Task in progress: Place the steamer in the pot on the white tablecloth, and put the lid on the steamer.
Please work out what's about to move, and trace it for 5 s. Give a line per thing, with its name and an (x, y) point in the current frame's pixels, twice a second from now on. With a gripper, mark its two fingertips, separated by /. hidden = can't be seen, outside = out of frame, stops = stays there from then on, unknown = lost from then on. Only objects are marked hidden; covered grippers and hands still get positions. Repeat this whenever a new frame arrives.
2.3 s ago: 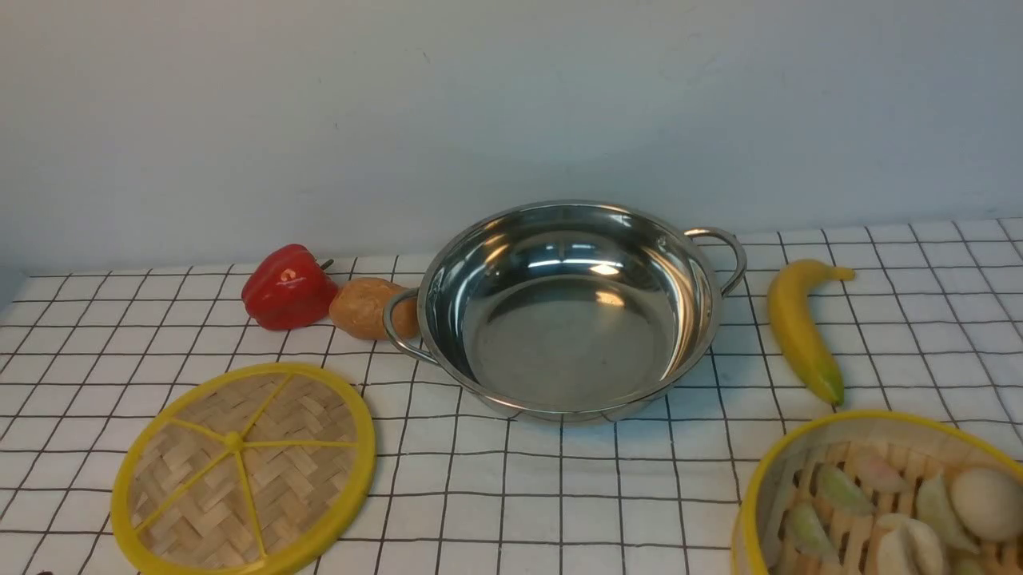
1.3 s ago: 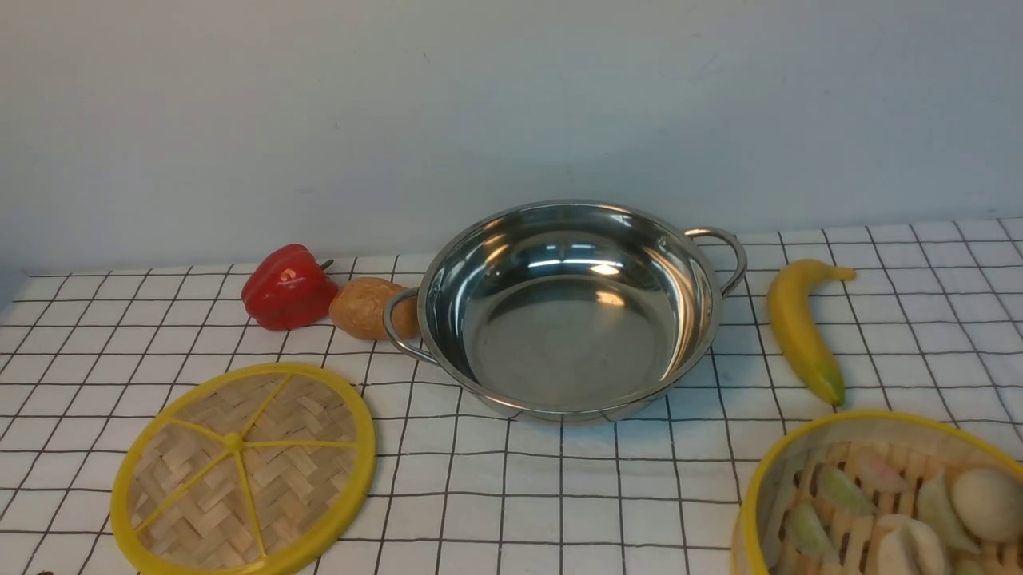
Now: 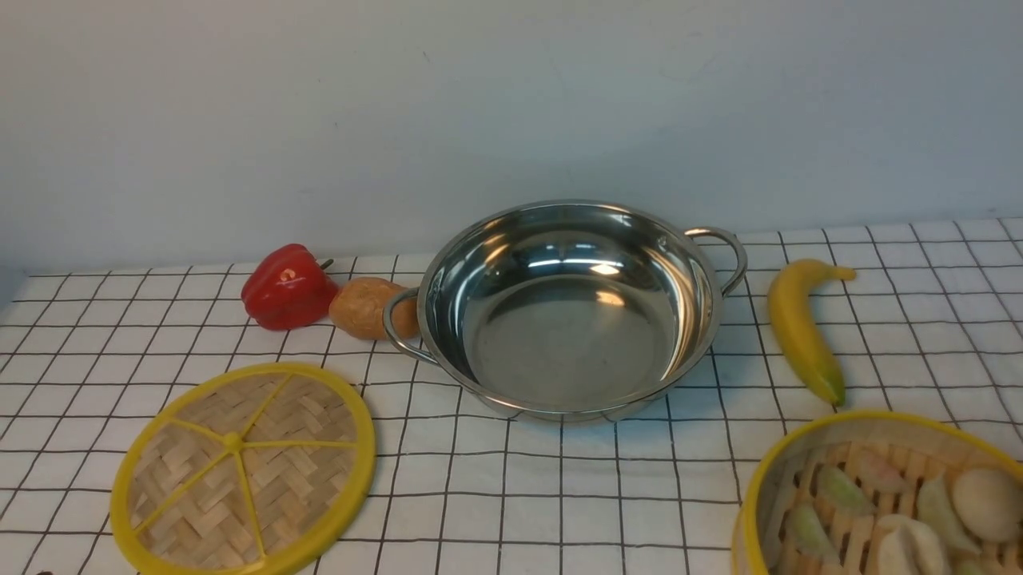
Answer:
bamboo steamer with food: (905, 549) (912, 540) (920, 531) (924, 492) (852, 329) (692, 245) (593, 259) (575, 285) (569, 298) stops
robot's right gripper: outside outside outside outside (1008, 261)/(1021, 259) (781, 169)/(791, 167) (681, 190)/(690, 188) (650, 230)/(658, 228) (657, 244)/(666, 242) (626, 213)/(670, 200) outside

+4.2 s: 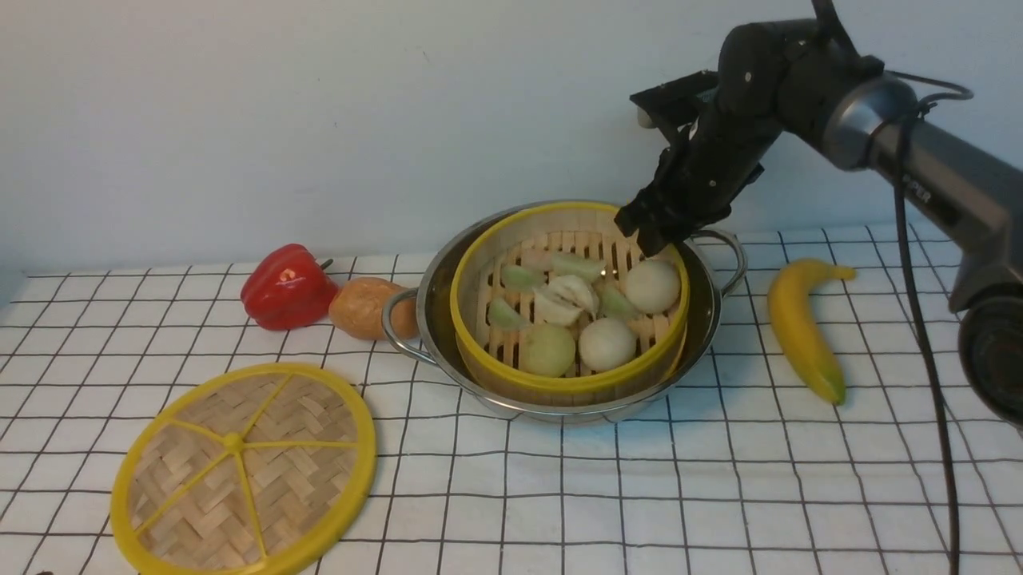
robot's right gripper: (643, 245)/(667, 237) (637, 78)/(676, 72) outside outside outside outside outside outside outside stops

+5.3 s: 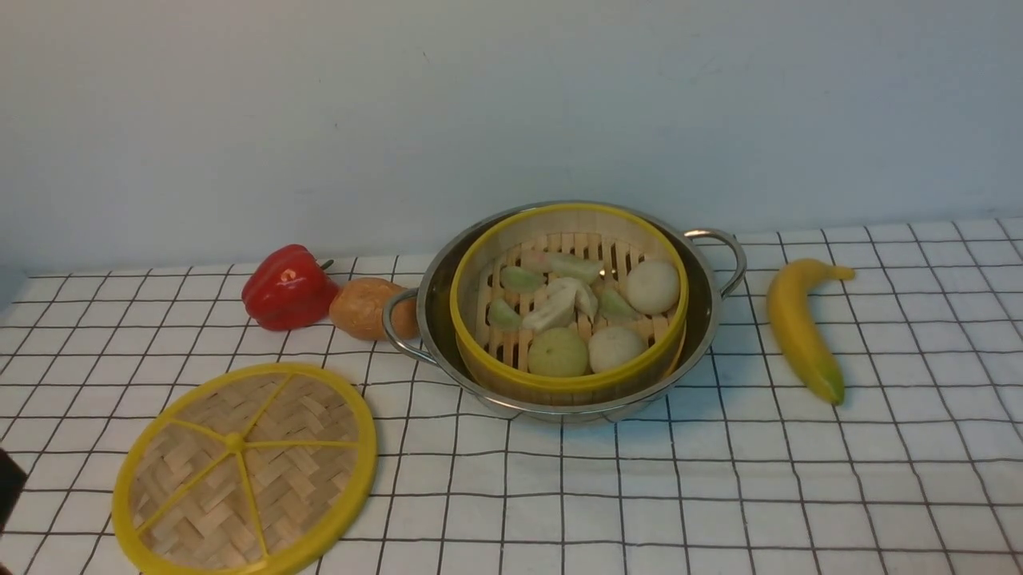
yellow-rimmed woven lid: (243, 470) (243, 470) (243, 470) (282, 386) (320, 302) (494, 262) (547, 268) (571, 281) (573, 287) (567, 290) (556, 289)
robot's left gripper: outside/(2, 485) (120, 431)/(154, 439) (224, 434)/(247, 440) (233, 444)/(251, 449) (214, 292)/(224, 297) (481, 223)/(486, 235) (542, 232)/(547, 242) (568, 252)/(572, 263) (578, 250)/(583, 261) (558, 251)/(565, 260) (557, 249)/(564, 258)

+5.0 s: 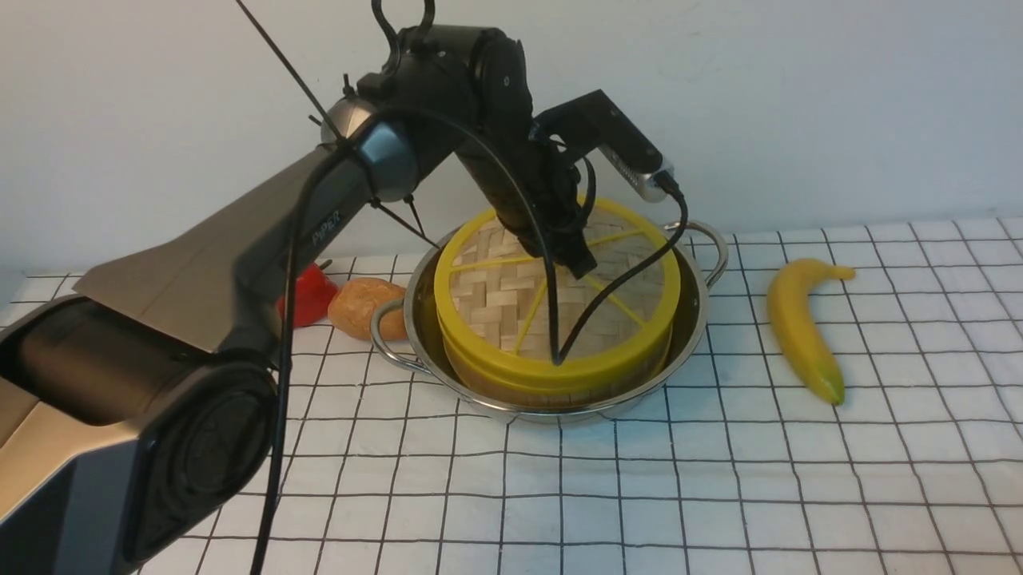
robot's left gripper: (557, 250)/(564, 259) (543, 250)/(551, 258) (550, 245)/(558, 254) (555, 255)/(562, 263) (561, 254)/(569, 263) (534, 195)/(582, 243) (527, 49)/(583, 62) (402, 6)/(430, 13) (8, 334)/(40, 340) (14, 568)/(49, 568) outside

